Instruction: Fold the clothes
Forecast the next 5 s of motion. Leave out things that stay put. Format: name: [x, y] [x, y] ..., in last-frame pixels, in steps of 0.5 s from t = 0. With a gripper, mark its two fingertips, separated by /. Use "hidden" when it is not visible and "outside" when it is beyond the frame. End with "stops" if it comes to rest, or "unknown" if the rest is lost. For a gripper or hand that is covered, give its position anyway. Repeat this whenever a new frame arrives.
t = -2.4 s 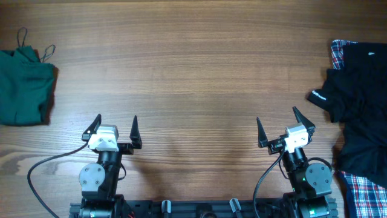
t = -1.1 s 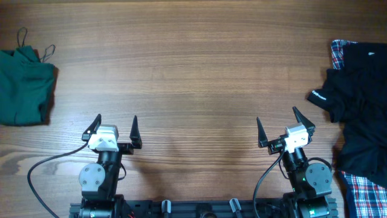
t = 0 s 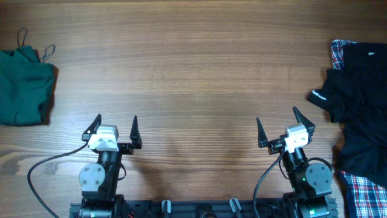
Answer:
robot's right gripper: [260, 118]/[293, 108] [260, 118]/[293, 107] [260, 118]/[293, 107] [260, 118]/[293, 107] [260, 118]/[293, 108] [260, 118]/[293, 107] [260, 116]/[293, 108] [294, 91]/[337, 85] [333, 72]/[361, 84] [318, 86]/[334, 96] [317, 92]/[322, 96]

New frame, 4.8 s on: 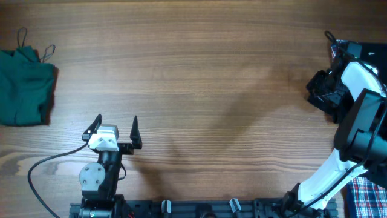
black polo shirt: [362, 110] [363, 109] [352, 100] [300, 95] [233, 99] [231, 103] [225, 105] [221, 106] stops
robot's left gripper: [100, 115]/[133, 116] [100, 115]/[133, 116] [100, 115]/[133, 116] [100, 115]/[133, 116] [100, 115]/[133, 116] [100, 115]/[133, 116] [100, 115]/[133, 116] [100, 115]/[133, 116] [107, 81]/[144, 95] [168, 31]/[192, 41] [227, 60]/[235, 69]
robot's right gripper: [312, 90]/[327, 101] [327, 84]/[327, 85] [385, 20]/[385, 20] [280, 15]/[281, 14] [164, 66]/[164, 66] [159, 117]/[159, 116] [150, 132]/[166, 118] [208, 106]/[236, 99] [246, 90]/[276, 93] [277, 80]/[304, 90] [296, 97]/[297, 97]

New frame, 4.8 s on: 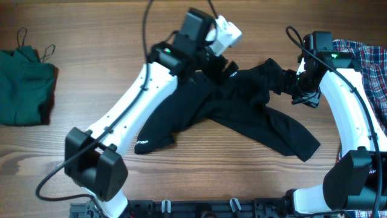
black polo shirt: [223, 108] [223, 108] [220, 106] [216, 104] [216, 104] [216, 103] [172, 73] [172, 73] [179, 86] [188, 105] [188, 107]
robot's left gripper: [213, 44]/[234, 67] [223, 74]/[227, 80] [183, 65]/[190, 69] [208, 56]/[213, 60] [219, 84]/[224, 89] [210, 69]/[215, 73] [148, 47]/[154, 48] [175, 52]/[185, 55] [178, 77]/[183, 78] [201, 102]/[207, 105] [186, 47]/[197, 50]
robot's right gripper: [278, 92]/[300, 100] [296, 97]/[299, 99] [296, 96]/[300, 98] [296, 95]/[300, 96] [295, 94]/[300, 96] [295, 93]/[301, 96] [294, 92]/[300, 95] [266, 83]/[267, 83] [264, 87]/[266, 87] [268, 95]/[279, 96] [270, 83]/[284, 85]

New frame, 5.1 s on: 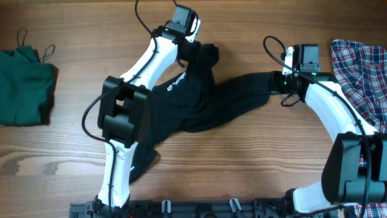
black polo shirt: [188, 106] [188, 106] [188, 106] [188, 106] [189, 91] stops
robot's left gripper: [184, 50]/[195, 53] [186, 48]/[201, 54] [187, 48]/[201, 53] [193, 48]/[193, 48] [163, 9]/[163, 9] [163, 12]/[163, 12] stops
robot's right gripper: [270, 82]/[284, 84] [269, 75]/[282, 77] [272, 89]/[280, 91] [276, 94]/[276, 94] [288, 73]/[288, 74] [281, 81]/[281, 81] [270, 82]/[289, 87] [271, 84]/[275, 86] [275, 72]/[275, 72] [273, 67]/[277, 69] [278, 72]/[283, 76]

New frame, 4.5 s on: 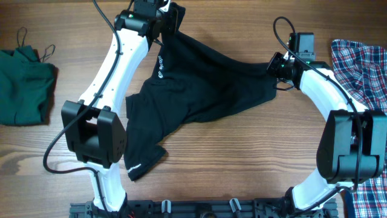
black polo shirt: [189, 90] [189, 90] [189, 90] [189, 90] [189, 88] [189, 77] [195, 60] [200, 70] [204, 88] [209, 106] [169, 129]
robot's left gripper: [163, 15]/[164, 15] [164, 14]/[164, 15] [163, 16]/[164, 16] [163, 16]/[164, 16] [163, 16]/[164, 16] outside outside outside [30, 59]/[30, 59] [74, 46]/[74, 46] outside
robot's right gripper: [273, 67]/[277, 69] [278, 72]/[283, 76] [271, 74]/[281, 80] [266, 79]/[274, 83] [271, 70]/[271, 70] [289, 54]/[290, 54] [318, 30]/[319, 30] [353, 53]/[353, 53] [358, 96]/[359, 96] [352, 89]/[352, 89] outside

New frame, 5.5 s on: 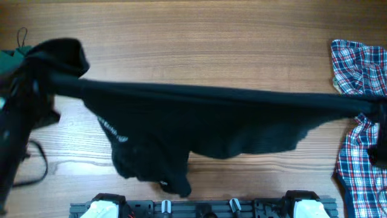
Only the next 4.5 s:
black polo shirt: [190, 120] [201, 86] [203, 76] [202, 75] [203, 76] [204, 76] [204, 76] [204, 76] [204, 77] [207, 81]
robot's left gripper: [30, 61]/[30, 61] [90, 11]/[90, 10] [116, 4]/[116, 4] [135, 8]/[135, 8] [135, 2]/outside outside [136, 56]/[140, 55] [162, 69]/[162, 69] [177, 94]/[177, 94] [160, 97]/[160, 97]
robot's right gripper: outside [349, 56]/[350, 56] [316, 31]/[316, 31] [290, 20]/[290, 20] [275, 5]/[293, 10] outside [271, 55]/[271, 55] [271, 89]/[271, 89] [268, 105]/[268, 105] [280, 128]/[281, 128]

